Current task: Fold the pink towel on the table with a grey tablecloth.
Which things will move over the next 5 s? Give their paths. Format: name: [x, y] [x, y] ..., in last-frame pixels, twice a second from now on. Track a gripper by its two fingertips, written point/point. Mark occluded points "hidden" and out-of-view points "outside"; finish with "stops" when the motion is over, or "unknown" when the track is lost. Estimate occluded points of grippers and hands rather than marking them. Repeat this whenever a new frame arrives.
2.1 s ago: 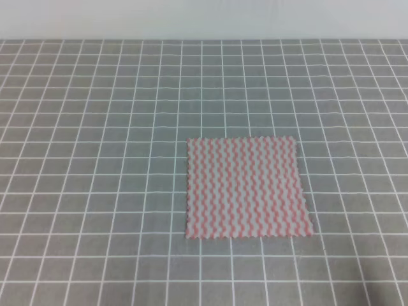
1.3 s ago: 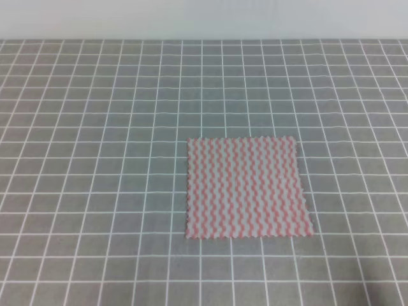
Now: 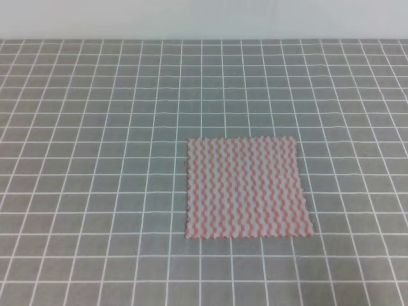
left gripper: outside outside [60, 218]/[59, 189] [116, 209]/[117, 189] [172, 201]/[175, 189] [183, 199]/[187, 189] [183, 199]/[187, 189] [182, 199]/[186, 189] [181, 199]/[186, 189] [180, 200]/[185, 189] [178, 201]/[183, 190]
right gripper: outside outside [377, 229]/[374, 215] [349, 225]/[340, 210] [321, 221]/[306, 204] [310, 225]/[296, 206] [303, 230]/[293, 209] [302, 230]/[292, 208] [302, 230]/[291, 207] [301, 226]/[290, 203] [300, 219]/[287, 197]

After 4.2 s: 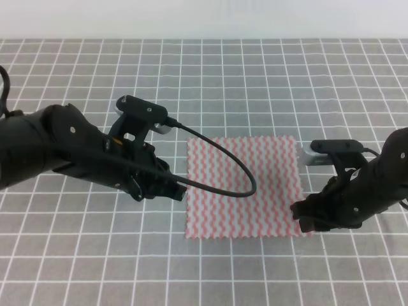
pink zigzag towel: [245, 187] [244, 187] [243, 186] [240, 183] [238, 177] [236, 174] [236, 173] [236, 173] [238, 171] [240, 168] [241, 167]
left gripper: [181, 199]/[186, 188] [179, 200]/[184, 190] [177, 202]/[183, 191] [167, 216]/[174, 206] [182, 253]/[199, 233] [189, 259]/[207, 234] [192, 262]/[208, 238] [197, 260]/[210, 236] [203, 243]/[210, 209] [207, 226]/[210, 189] [211, 214]/[211, 178]
right gripper: [302, 230]/[291, 207] [301, 223]/[289, 201] [300, 216]/[286, 194] [295, 198]/[282, 176] [291, 180]/[279, 158] [291, 171]/[279, 151] stops

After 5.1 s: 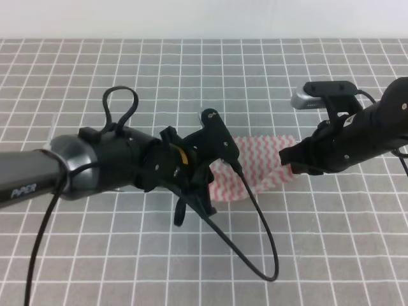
pink zigzag towel: [241, 167] [242, 166] [242, 165] [243, 163] [244, 162] [243, 161] [243, 159] stops
left gripper: [212, 214]/[212, 178] [212, 206]/[211, 171] [212, 198]/[210, 164] [211, 189]/[209, 157] [211, 187]/[208, 156] [210, 184]/[207, 152] [208, 184]/[205, 152] [210, 179]/[207, 147] [214, 172]/[210, 141] [210, 175]/[205, 144] [210, 175]/[206, 144]
right gripper: [293, 171]/[280, 154] [292, 169]/[279, 152] [291, 166]/[277, 151] [291, 161]/[277, 147] [290, 163]/[275, 150] [289, 159]/[274, 145] [289, 156]/[274, 143] [293, 152]/[279, 139] stops

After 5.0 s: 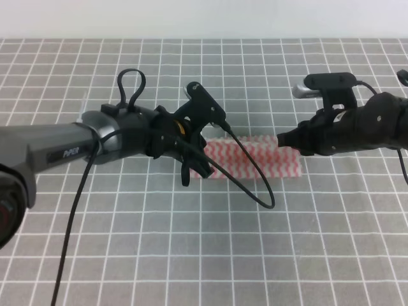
left gripper: [210, 175]/[206, 144] [208, 168]/[205, 142] [202, 152]/[198, 125] [203, 155]/[202, 133] [209, 167]/[212, 153] [215, 177]/[221, 169] [216, 154]/[222, 146] [217, 141]/[224, 133] [217, 163]/[223, 155] [217, 163]/[223, 155] [217, 167]/[223, 160]
right gripper: [293, 149]/[277, 137] [294, 147]/[278, 133] [293, 148]/[280, 134] [288, 155]/[276, 141] [281, 165]/[269, 150] [275, 173]/[263, 157] [283, 155]/[273, 138] [288, 148]/[282, 128] [290, 160]/[282, 140] [287, 166]/[280, 144] [286, 167]/[279, 145]

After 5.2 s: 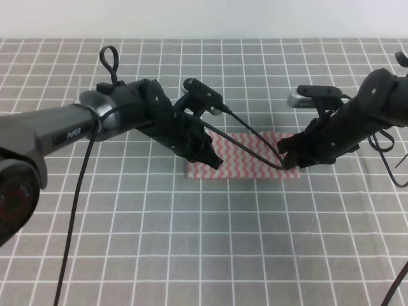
pink zigzag towel: [242, 155] [242, 155] [239, 154] [232, 154] [227, 154] [223, 154] [218, 155] [214, 156] stops
left gripper: [217, 168]/[222, 161] [217, 168]/[222, 161] [217, 168]/[222, 161] [214, 161]/[220, 154] [202, 125]/[208, 117] [197, 118]/[202, 109] [191, 110]/[197, 101] [186, 103]/[191, 92] stops
right gripper: [286, 168]/[278, 145] [287, 165]/[277, 142] [281, 152]/[272, 127] [265, 148]/[261, 121] [256, 145]/[253, 120] [237, 150]/[234, 125] [219, 155]/[216, 130] [200, 160]/[197, 136] [198, 165]/[196, 141] [196, 169]/[195, 146] [194, 174]/[194, 150]

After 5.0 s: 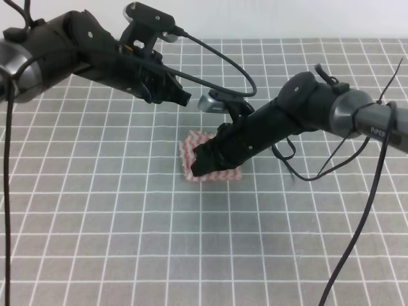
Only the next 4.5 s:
left gripper: [185, 105]/[190, 95] [187, 116]/[193, 106] [197, 140]/[204, 131] [207, 173]/[212, 165] [203, 188]/[209, 180] [201, 157]/[207, 149] [154, 159]/[161, 130] [77, 198]/[85, 133] [36, 266]/[48, 184] [47, 299]/[56, 252]
right gripper: [194, 174]/[194, 150] [215, 153]/[213, 132] [221, 157]/[217, 139] [234, 152]/[227, 136] [235, 158]/[229, 139] [238, 133]/[234, 115] [275, 104]/[271, 85] [334, 93]/[329, 66] [386, 94]/[381, 77] [401, 122]/[396, 114]

